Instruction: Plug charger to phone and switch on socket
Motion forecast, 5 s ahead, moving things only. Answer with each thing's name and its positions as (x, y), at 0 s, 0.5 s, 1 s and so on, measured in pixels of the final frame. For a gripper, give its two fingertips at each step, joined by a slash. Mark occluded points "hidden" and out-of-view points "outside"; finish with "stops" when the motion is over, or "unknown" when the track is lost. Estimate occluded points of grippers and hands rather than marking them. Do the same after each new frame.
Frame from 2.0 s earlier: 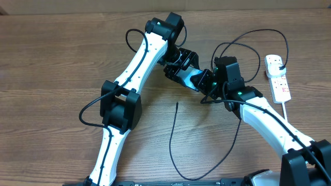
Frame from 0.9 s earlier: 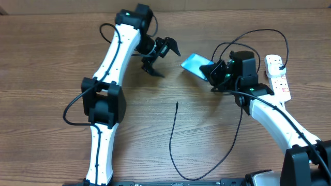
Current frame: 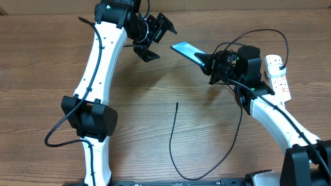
Galaxy smartphone: (190, 55) (189, 55) (189, 55) (188, 55) (188, 55) (188, 54) (187, 53) (189, 50) (191, 48) (193, 45) (195, 43)
robot's left gripper: (160, 56)/(175, 32) (159, 55)/(175, 32) (159, 54)/(175, 31) (163, 54)/(179, 31) (167, 58)/(181, 33) (170, 56)/(181, 36) (173, 53)/(178, 43) (176, 52)/(182, 40) (182, 45)/(187, 35) (185, 41)/(190, 32) (187, 38)/(193, 30)
robot's right gripper: (196, 56)/(196, 56) (195, 57)/(195, 57) (195, 57)/(195, 57) (194, 58)/(194, 58) (194, 58)/(194, 58) (194, 58)/(194, 58) (193, 56)/(193, 56) (193, 53)/(193, 53) (194, 50)/(194, 50) (194, 47)/(194, 47) (196, 45)/(196, 45)

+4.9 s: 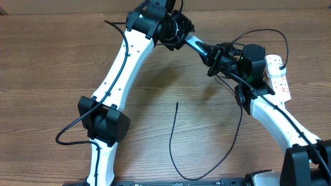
Galaxy smartphone: (195, 44) (196, 39) (197, 36) (198, 32) (199, 29) (199, 28) (199, 28) (199, 28) (200, 32) (171, 26) (149, 31)
robot's left gripper: (186, 39)/(192, 30) (189, 35)/(194, 27) (191, 32)/(197, 23) (191, 25)/(196, 17) (192, 23)/(197, 15) (194, 21)/(198, 14) (195, 19)/(197, 16) (196, 18)/(196, 17) (195, 20)/(195, 19) (172, 12)/(172, 11) (144, 23)/(145, 23)
robot's right gripper: (196, 45)/(196, 45) (197, 41)/(197, 41) (199, 37)/(199, 37) (200, 36)/(200, 36) (201, 32)/(201, 32) (202, 31)/(202, 31) (201, 32)/(201, 32) (201, 32)/(201, 32) (208, 21)/(198, 37) (203, 22)/(190, 47) (190, 42)/(187, 64)

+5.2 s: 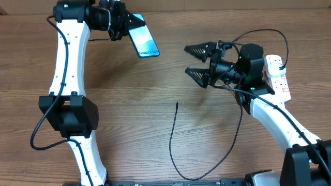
Galaxy smartphone: (142, 36) (139, 35) (136, 35) (135, 36) (135, 36) (136, 38) stops
robot's right gripper: (184, 53)/(186, 71) (180, 71)/(185, 77) (184, 80)/(194, 91) (194, 96)/(212, 107) (192, 96)/(215, 103) (183, 94)/(206, 98) (172, 112)/(195, 112) (173, 114)/(193, 113) (173, 106)/(192, 107) (173, 101)/(193, 104) (176, 106)/(195, 108)

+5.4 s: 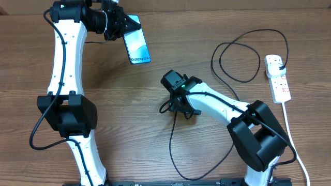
Galaxy smartphone: (136, 39) (136, 40) (136, 40) (136, 40) (136, 40) (136, 39) (131, 34) (124, 26) (124, 17) (123, 12) (123, 11)
black charger cable: (241, 106) (241, 106) (241, 106) (241, 106) (241, 106) (241, 106) (238, 101) (233, 92) (229, 89) (226, 87) (223, 85)
robot's left gripper: (139, 27)/(139, 27) (139, 27)/(139, 27) (139, 29)/(139, 28) (139, 29)/(139, 28) (139, 29)/(139, 28) (139, 29)/(139, 28) (132, 19)/(133, 18) (127, 10)/(127, 9) outside outside outside
robot's right gripper: (177, 107)/(194, 109) (181, 108)/(193, 109) (181, 108)/(192, 110) (180, 108)/(189, 110) (182, 110)/(186, 111) (183, 111)/(183, 111) (163, 101)/(163, 101) (141, 74)/(141, 74) (137, 63)/(137, 63) (134, 49)/(134, 49) (138, 42)/(138, 42)

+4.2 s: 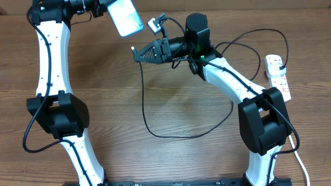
Galaxy smartphone: (123, 13) (123, 12) (123, 11) (125, 11) (126, 10) (127, 10) (127, 11) (127, 11) (127, 12) (127, 14) (132, 17)
robot's right gripper: (136, 58)/(136, 58) (135, 46)/(135, 46) (138, 42)/(138, 42) (138, 42)/(138, 42) (138, 42)/(138, 42) (138, 42)/(138, 42) (138, 42)/(138, 42) (138, 43)/(138, 43) (138, 43)/(138, 43) (137, 46)/(137, 46) (138, 43)/(138, 43)

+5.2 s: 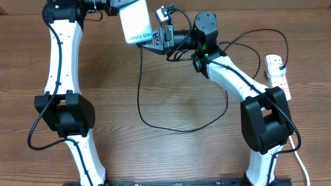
Galaxy smartphone: (135, 19) (124, 13) (122, 11) (125, 12) (126, 12) (130, 13) (133, 14) stops

